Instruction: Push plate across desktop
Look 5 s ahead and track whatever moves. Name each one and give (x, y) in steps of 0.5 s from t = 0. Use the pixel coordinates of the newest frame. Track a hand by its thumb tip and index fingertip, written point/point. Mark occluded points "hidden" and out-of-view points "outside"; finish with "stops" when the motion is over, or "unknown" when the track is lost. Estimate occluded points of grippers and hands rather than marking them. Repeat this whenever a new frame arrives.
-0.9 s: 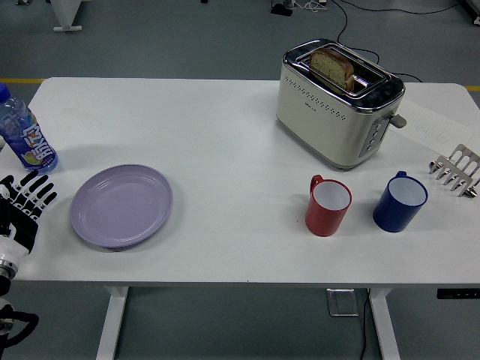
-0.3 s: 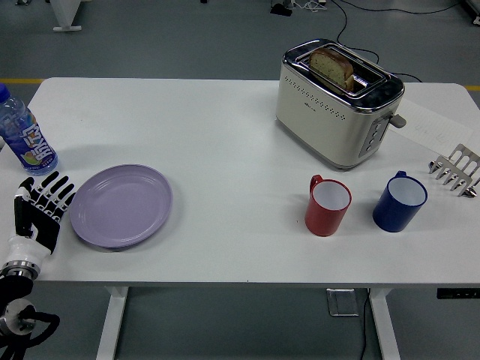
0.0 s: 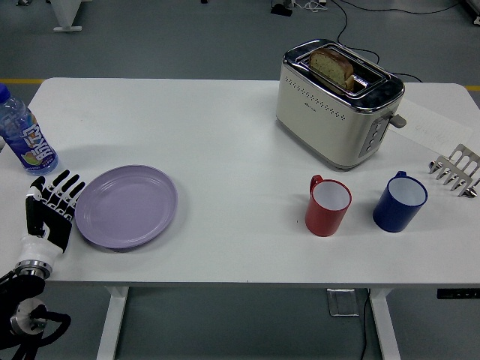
purple plate: (126, 207) (139, 209) (154, 212) (165, 215) (177, 220) (192, 224) (199, 227) (209, 229) stops
black and white robot hand: (42, 178)/(67, 172) (56, 177)/(81, 171) (74, 174)/(99, 168) (88, 173)/(113, 167) (106, 172)/(131, 167) (123, 172)/(148, 168) (133, 171)/(157, 167) (143, 172)/(168, 169) (144, 169)/(169, 166) (114, 151)/(140, 147) (48, 141)/(77, 135)

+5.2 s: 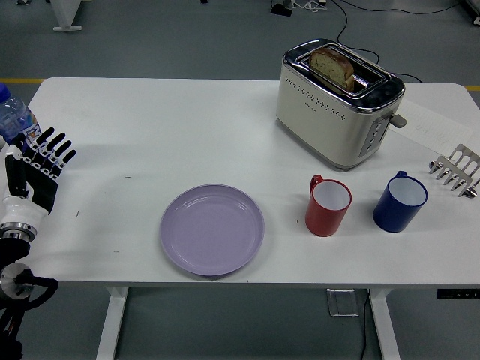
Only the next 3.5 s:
robot's left hand: (46, 137) outside outside outside outside outside outside outside

